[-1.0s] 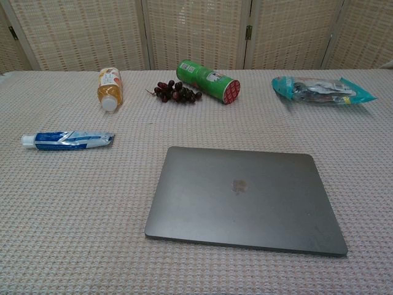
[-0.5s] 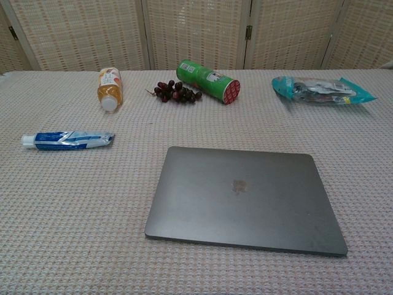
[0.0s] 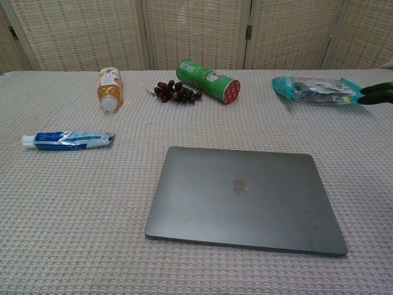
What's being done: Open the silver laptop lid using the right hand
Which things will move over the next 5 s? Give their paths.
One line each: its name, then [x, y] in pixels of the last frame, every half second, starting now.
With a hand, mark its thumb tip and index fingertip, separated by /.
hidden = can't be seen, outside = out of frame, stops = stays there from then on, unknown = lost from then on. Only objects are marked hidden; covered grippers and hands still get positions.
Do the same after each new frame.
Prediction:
silver laptop: [244, 199] [244, 199] [244, 199] [243, 198] [242, 192] [239, 183] [237, 173] [235, 169] [233, 168] [233, 167] [236, 165]
left robot hand: outside outside outside outside outside outside [0, 200]/[35, 131] [48, 219]/[95, 157] [107, 217]/[153, 173] [135, 214]/[179, 182] [143, 217]/[185, 188]
right robot hand: [392, 194]/[357, 101] [295, 242]/[232, 157] [245, 249]/[187, 178] [237, 250]/[182, 184] [230, 237]/[181, 181] [225, 211]/[181, 169] [226, 177]/[183, 144] [224, 162]/[182, 129] [220, 158]/[180, 126] [220, 158]/[180, 126] [223, 162]/[184, 131]

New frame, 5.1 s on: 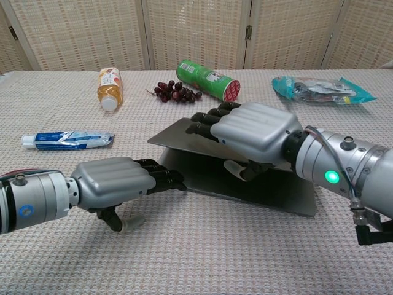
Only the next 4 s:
silver laptop: [237, 164] [238, 163] [239, 161] [241, 149] [246, 125] [246, 121] stops
left robot hand: [144, 218]/[186, 189] [145, 219]/[187, 191] [145, 220]/[187, 192] [145, 221]/[187, 193] [145, 222]/[188, 194] [144, 219]/[187, 189] [142, 213]/[187, 181] [86, 147]/[120, 106] outside
right robot hand: [224, 163]/[185, 132] [226, 162]/[189, 131] [235, 149]/[200, 116] [251, 112]/[221, 78] [278, 69]/[255, 36] [290, 54]/[270, 22] [297, 47]/[277, 15] [374, 42]/[378, 0] outside

